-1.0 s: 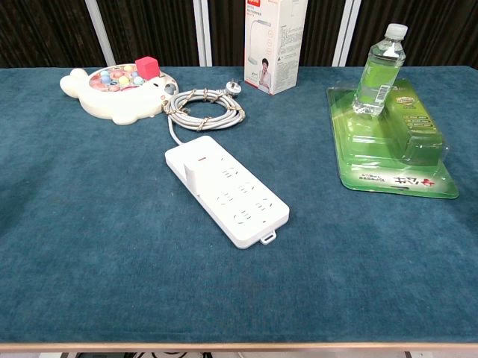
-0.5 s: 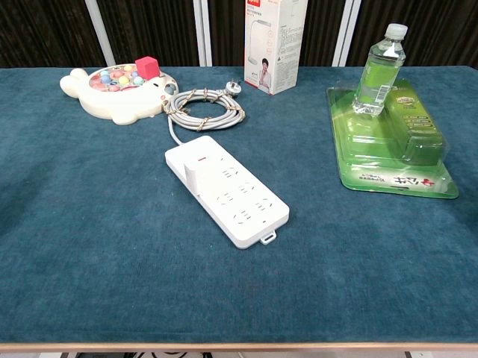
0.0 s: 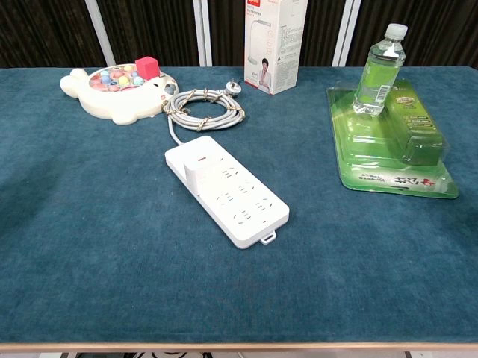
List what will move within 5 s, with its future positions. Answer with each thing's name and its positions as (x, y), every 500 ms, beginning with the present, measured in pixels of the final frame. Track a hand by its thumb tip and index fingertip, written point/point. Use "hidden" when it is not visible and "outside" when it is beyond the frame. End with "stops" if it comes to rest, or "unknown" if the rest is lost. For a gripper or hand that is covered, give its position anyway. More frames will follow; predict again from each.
left robot hand: outside (4, 134)/(36, 25) (61, 143)/(101, 44) (126, 159)/(175, 74) (157, 174)/(208, 100) (171, 183)/(220, 122) (177, 190)/(221, 145) (186, 198)/(224, 162) (189, 199)/(222, 168) (192, 196)/(221, 169) (194, 193)/(222, 164)
right robot hand: outside (432, 175)/(352, 144) (381, 198)/(306, 169) (319, 219)/(252, 195) (289, 233)/(231, 213) (282, 239)/(227, 219) (285, 238)/(231, 218) (289, 236)/(234, 216) (291, 235)/(236, 215) stops

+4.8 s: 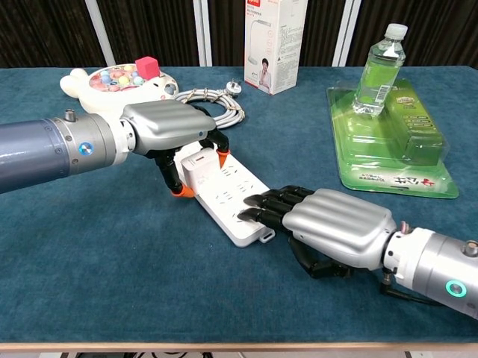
white USB charger: (202, 170) (204, 165) (206, 161) (207, 158) (208, 156) (209, 158) (210, 155) (213, 144) (205, 121) (149, 104) (98, 145)
white power strip with cord: (226, 189) (226, 186) (227, 183) (227, 182) (226, 181) (225, 182) (224, 180) (221, 187) stops
left robot hand: (193, 195)/(221, 167) (195, 190)/(223, 159) (196, 186)/(225, 153) (195, 182)/(226, 148) (195, 180)/(226, 144) (198, 182)/(226, 144) (199, 178)/(228, 140) (203, 170)/(233, 132) (199, 149)/(224, 108) (145, 129)/(167, 91) (87, 149)/(110, 108)
right robot hand: (292, 238)/(238, 216) (293, 238)/(239, 215) (294, 239)/(239, 214) (293, 240)/(238, 213) (290, 241)/(236, 213) (288, 244)/(235, 215) (287, 244)/(233, 216) (284, 251)/(229, 221) (284, 241)/(230, 213) (295, 188)/(246, 148) (349, 149)/(303, 103)

